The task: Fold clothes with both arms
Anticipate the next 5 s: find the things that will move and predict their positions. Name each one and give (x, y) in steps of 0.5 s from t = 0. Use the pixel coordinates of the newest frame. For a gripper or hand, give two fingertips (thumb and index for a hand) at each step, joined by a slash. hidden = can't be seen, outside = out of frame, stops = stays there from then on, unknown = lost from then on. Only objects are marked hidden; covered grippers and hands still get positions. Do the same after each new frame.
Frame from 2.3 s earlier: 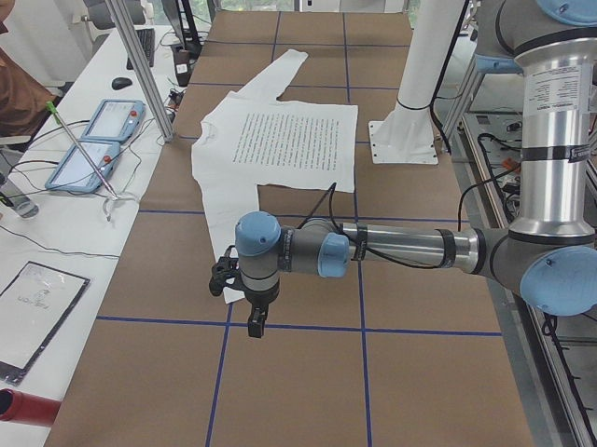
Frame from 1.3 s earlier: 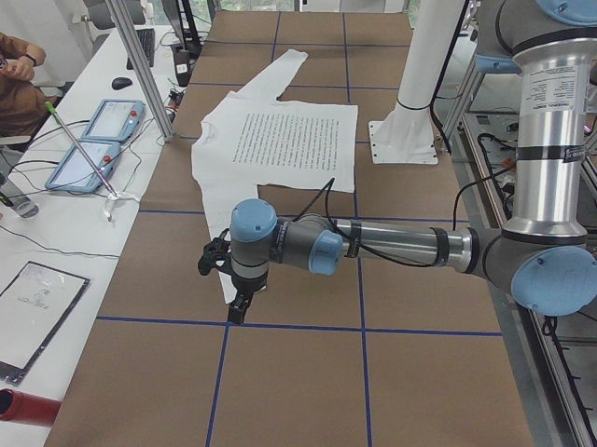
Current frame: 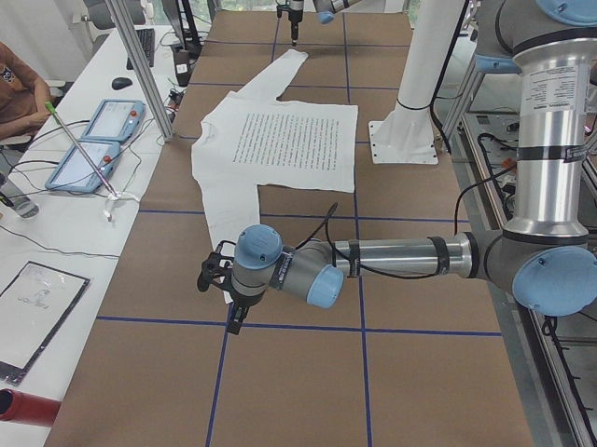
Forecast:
robot's left gripper: (235, 326)/(247, 294) (236, 329)/(249, 297) (237, 329)/(250, 297) (237, 329)/(250, 298) (237, 329)/(250, 298) (237, 330)/(250, 298) (238, 334)/(250, 302) (240, 337)/(251, 305) (241, 341)/(252, 308) stops
robot's right gripper: (295, 46)/(294, 39) (294, 52)/(293, 44) (296, 55)/(295, 47) (297, 56)/(296, 50) (292, 55)/(292, 54) (287, 51)/(287, 51) (279, 45)/(279, 45) (263, 51)/(263, 51) (249, 75)/(249, 75) (260, 118)/(260, 117) (258, 143)/(258, 143)

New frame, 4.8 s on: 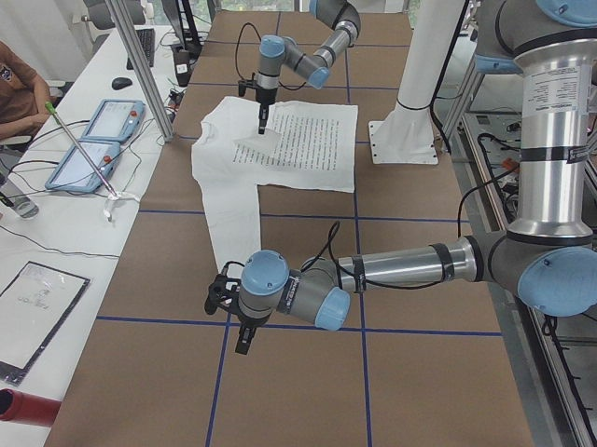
robot's left gripper: (243, 344)/(254, 311) (242, 345)/(251, 311) (240, 342)/(248, 308) (235, 335)/(243, 302) (238, 304)/(242, 274) (233, 285)/(236, 258) (228, 293)/(233, 268) (231, 299)/(237, 274) (236, 307)/(242, 282) (239, 305)/(244, 283) (242, 304)/(246, 284)
robot's right gripper: (261, 134)/(261, 134) (253, 150)/(253, 150) (250, 155)/(249, 148) (246, 137)/(247, 126) (241, 104)/(243, 91) (248, 64)/(247, 52) (258, 52)/(255, 42) stops

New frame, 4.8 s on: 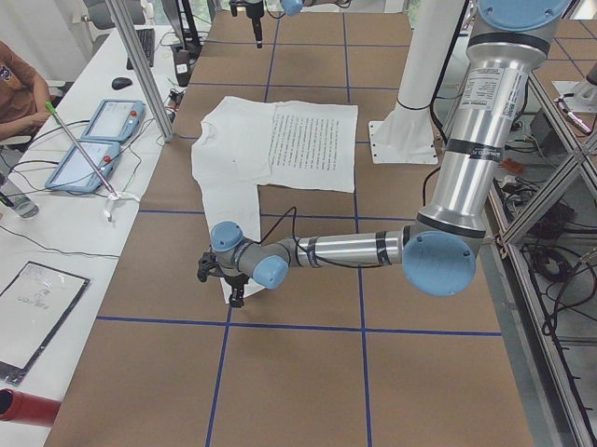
white printed long-sleeve shirt: (262, 163) (262, 163) (262, 163) (262, 163) (262, 163) (262, 162) (263, 161) (263, 160) (265, 155) (268, 149) (270, 144)
robot's left gripper: (241, 304)/(246, 284) (242, 304)/(247, 285) (243, 304)/(247, 285) (244, 303)/(247, 288) (245, 301)/(248, 288) (245, 300)/(248, 290) (247, 288)/(248, 287) (243, 262)/(243, 261) (231, 207)/(231, 207) (221, 134)/(221, 134) (226, 74)/(226, 74)
robot's right gripper: (260, 48)/(258, 39) (260, 47)/(258, 38) (260, 46)/(258, 37) (260, 46)/(258, 36) (259, 44)/(257, 34) (258, 43)/(256, 33) (258, 42)/(256, 32) (262, 40)/(261, 31) (275, 40)/(273, 30) (286, 41)/(284, 31) (289, 40)/(287, 31)

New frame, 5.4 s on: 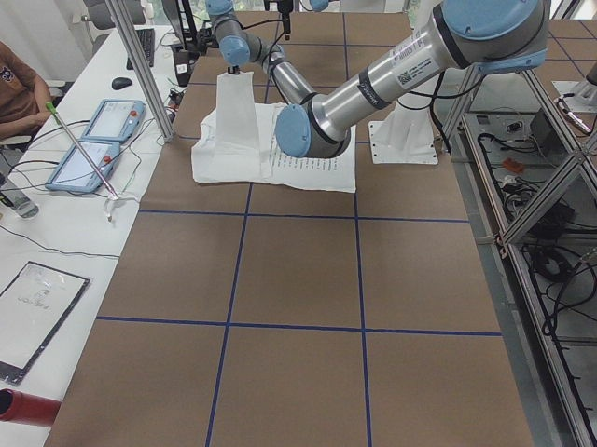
robot's left gripper: (238, 74)/(238, 74) (255, 82)/(255, 82) (268, 78)/(269, 77) (264, 80)/(264, 79) (270, 81)/(270, 80) (272, 86)/(273, 70) (264, 100)/(265, 80) (260, 123)/(263, 103) (274, 148)/(277, 128) (287, 166)/(290, 145) (291, 173)/(294, 152)
robot's right gripper: (288, 40)/(286, 31) (285, 42)/(283, 33) (284, 43)/(283, 33) (283, 43)/(281, 34) (280, 44)/(279, 35) (278, 44)/(276, 35) (279, 44)/(278, 36) (288, 54)/(288, 45) (307, 68)/(307, 59) (331, 85)/(331, 75) (348, 100)/(347, 89)

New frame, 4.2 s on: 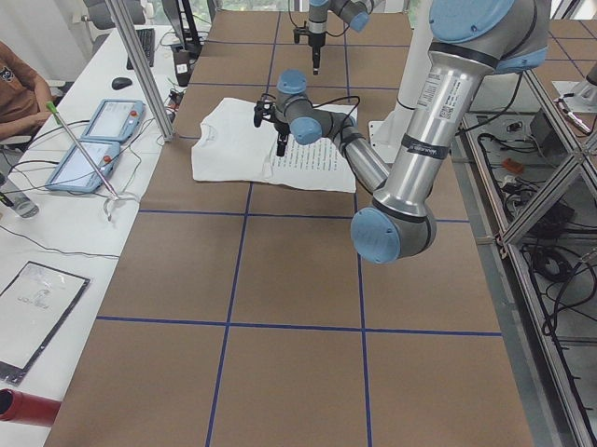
person's right hand: outside outside outside (42, 106)/(49, 109) (29, 87)/(35, 92) (23, 79)/(28, 85) (23, 83)/(29, 89) (30, 89)/(36, 94) (39, 96)/(46, 100) (42, 100)/(49, 105) (43, 102)/(50, 106)
robot's left gripper: (281, 156)/(284, 136) (290, 170)/(293, 150) stops
robot's right gripper: (317, 76)/(317, 66) (341, 92)/(340, 82) (349, 106)/(348, 96) (353, 112)/(351, 101) (351, 113)/(350, 104) (350, 112)/(349, 104) (350, 111)/(349, 104) (350, 111)/(349, 103) (350, 111)/(350, 104) stops

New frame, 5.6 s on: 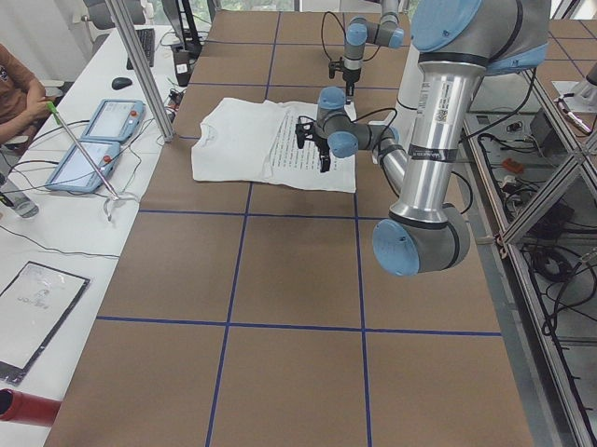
person's left hand: (14, 144)/(18, 153) (15, 144)/(18, 153) (16, 144)/(18, 153) (17, 144)/(19, 153) outside outside (30, 127)/(27, 135) (30, 117)/(26, 125) (30, 99)/(25, 104) (28, 82)/(21, 85) (17, 68)/(11, 70)
person's right hand: (43, 102)/(50, 106) (37, 97)/(44, 102) (31, 92)/(38, 97) (25, 100)/(31, 105) (18, 164)/(22, 172) (13, 143)/(18, 151) (9, 98)/(15, 105) (12, 79)/(18, 84) (19, 86)/(27, 89) (25, 91)/(33, 92) outside
robot's left gripper: (324, 171)/(321, 152) (347, 179)/(343, 162) (347, 191)/(343, 175) (347, 196)/(343, 182) (347, 195)/(344, 184) (350, 194)/(347, 184) (350, 191)/(348, 185) (351, 181)/(351, 180) (357, 167)/(357, 167) (365, 153)/(364, 152) (369, 145)/(369, 144)
robot's right gripper: (348, 104)/(348, 104) (344, 98)/(344, 98) (342, 96)/(342, 96) (341, 95)/(341, 95) (339, 94)/(339, 93) (338, 92)/(338, 92) (336, 91)/(336, 91) (335, 90)/(335, 90) (338, 86)/(338, 86) (349, 80)/(349, 80) (357, 73)/(357, 72)

